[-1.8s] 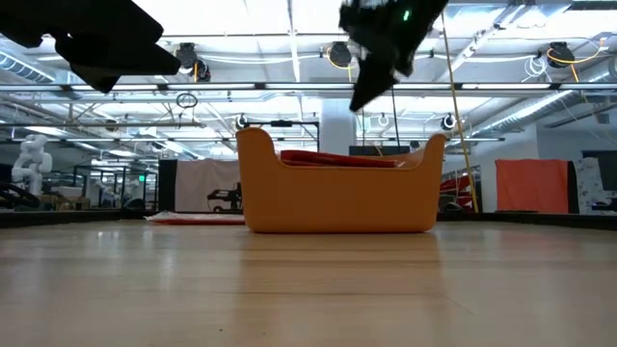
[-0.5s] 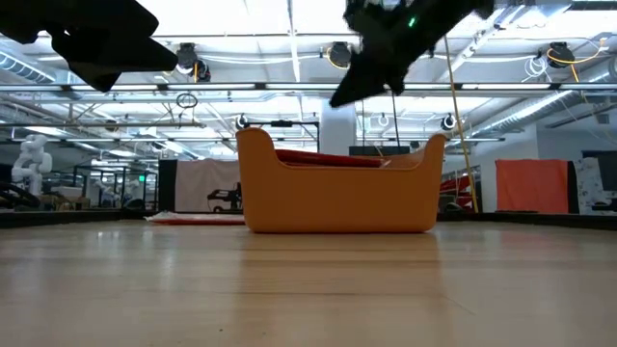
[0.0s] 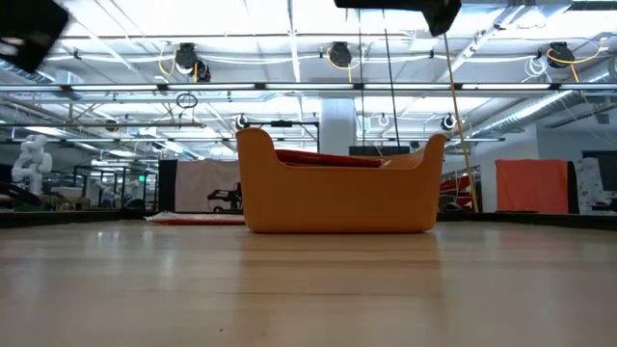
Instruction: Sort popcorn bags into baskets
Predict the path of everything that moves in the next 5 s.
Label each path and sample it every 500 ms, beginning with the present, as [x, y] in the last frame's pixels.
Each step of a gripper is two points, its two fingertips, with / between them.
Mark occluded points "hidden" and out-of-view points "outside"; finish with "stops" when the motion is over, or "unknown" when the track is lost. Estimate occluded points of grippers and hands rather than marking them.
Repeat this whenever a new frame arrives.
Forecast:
red popcorn bag: hidden hidden hidden hidden [19, 254] [25, 251] [53, 186] [92, 83] [123, 64] [132, 82] [135, 92]
robot's left gripper: [53, 19]/outside outside outside outside outside outside outside [40, 34]/[39, 34] outside outside [160, 63]/[121, 66]
robot's right gripper: [331, 8]/[331, 8] [303, 40]/[303, 40] [301, 35]/[301, 35] [301, 36]/[301, 36] [303, 36]/[303, 36] [308, 32]/[308, 32] [294, 22]/[294, 22] outside [134, 36]/[187, 42] [164, 45]/[167, 46] [168, 56]/[172, 57]

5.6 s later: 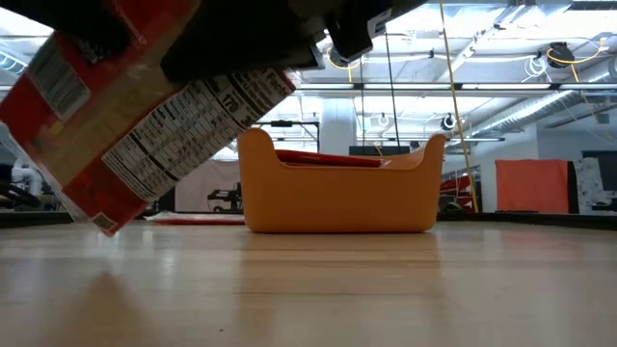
red popcorn bag: [137, 100] [135, 93] [154, 93] [223, 15] [301, 0] [310, 63] [314, 107] [317, 110] [314, 108] [308, 115] [306, 128]
robot's left gripper: [136, 50]/[124, 49] [144, 70]/[126, 70] [145, 74]/[138, 75] outside outside [317, 59]/[318, 61] [319, 114]/[320, 117] [325, 109]/[326, 113] [319, 98]/[320, 101] [306, 115]/[307, 117] [308, 117]/[311, 125]
robot's right gripper: [170, 66]/[175, 67] [170, 63]/[175, 64] [191, 8]/[217, 21] outside outside outside outside outside stops

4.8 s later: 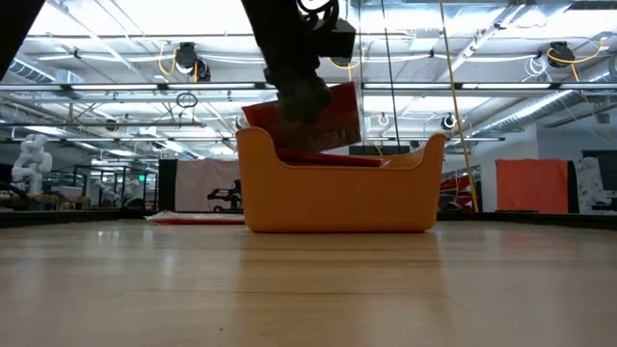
red popcorn bag: [304, 120] [316, 135] [318, 142] [319, 147] stops
robot's left gripper: [307, 117]/[308, 120] [313, 119]/[322, 131] [307, 129]/[317, 144] [296, 77]/[302, 85] [224, 15]/[222, 11] outside outside outside outside outside outside

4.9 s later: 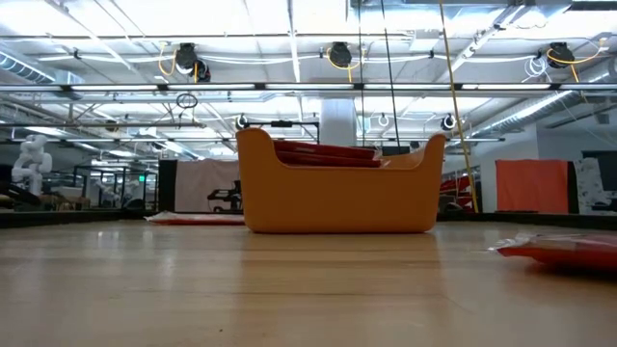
red popcorn bag: [598, 252] [588, 250] [571, 251] [555, 252] [541, 251] [532, 247] [495, 205] [443, 186] [418, 211] [421, 238] [415, 227]
robot's left gripper: outside outside outside outside outside outside outside [353, 151]/[351, 188] [339, 191]/[344, 222] [330, 233]/[332, 243] [337, 225]/[335, 233]
robot's right gripper: outside outside outside outside/[605, 214] outside outside [569, 166]/[569, 166] [454, 135]/[454, 135] [400, 126]/[400, 126] [441, 167]/[429, 168] [437, 275]/[418, 251]

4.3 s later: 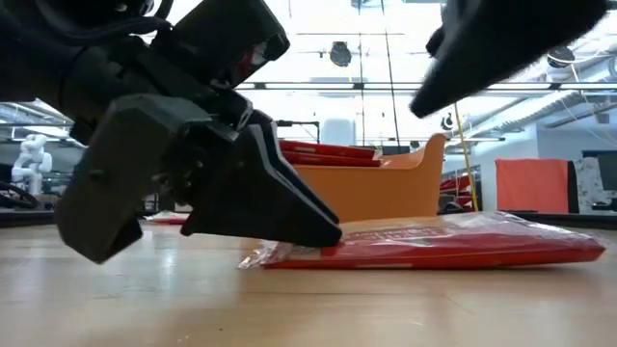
red popcorn bag: [424, 242] [417, 231] [410, 221] [400, 224] [393, 248] [391, 248] [390, 244] [395, 223] [387, 232] [381, 239] [383, 238]
robot's left gripper: [330, 228]/[329, 242] [341, 228]/[343, 235] [317, 118]/[309, 117] [291, 172]/[274, 217] [309, 224]/[299, 274] [304, 224]/[287, 272] [265, 133]/[227, 163] [281, 191]/[260, 251] [301, 222]/[291, 259] [293, 242]/[291, 247] [300, 241]/[299, 246]
robot's right gripper: [404, 117]/[403, 118] [444, 275]/[420, 249] [426, 263]/[425, 261] [401, 180]/[401, 180] [431, 194]/[426, 194] [446, 274]/[416, 247] [408, 258]/[406, 257] [379, 213]/[379, 213] [367, 215]/[367, 215] [359, 199]/[358, 199] [372, 243]/[365, 225]

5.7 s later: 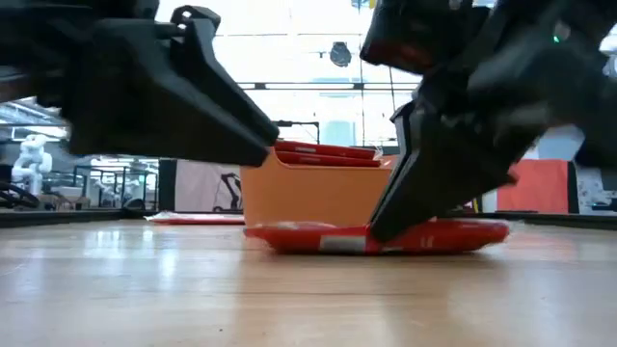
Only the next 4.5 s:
red popcorn bag: [378, 237] [371, 208] [370, 202] [368, 185] [366, 169] [364, 154] [362, 139] [349, 92] [357, 100] [316, 143]
robot's left gripper: [279, 139]/[269, 155] [298, 182]/[296, 235] [301, 205]/[301, 211] [309, 158]/[310, 162] [310, 133]/[311, 132] [307, 144]/[308, 144] [285, 123]/[283, 126] [265, 118]/[274, 126] [270, 111]/[270, 112] [239, 180]/[239, 180]
robot's right gripper: [365, 241]/[365, 241] [347, 190]/[347, 190] [336, 180]/[336, 180] [328, 45]/[334, 62] [341, 124]/[343, 117] [337, 187]/[337, 179] [335, 173]/[335, 172] [324, 87]/[324, 90] [329, 72]/[329, 75] [330, 111]/[336, 118]

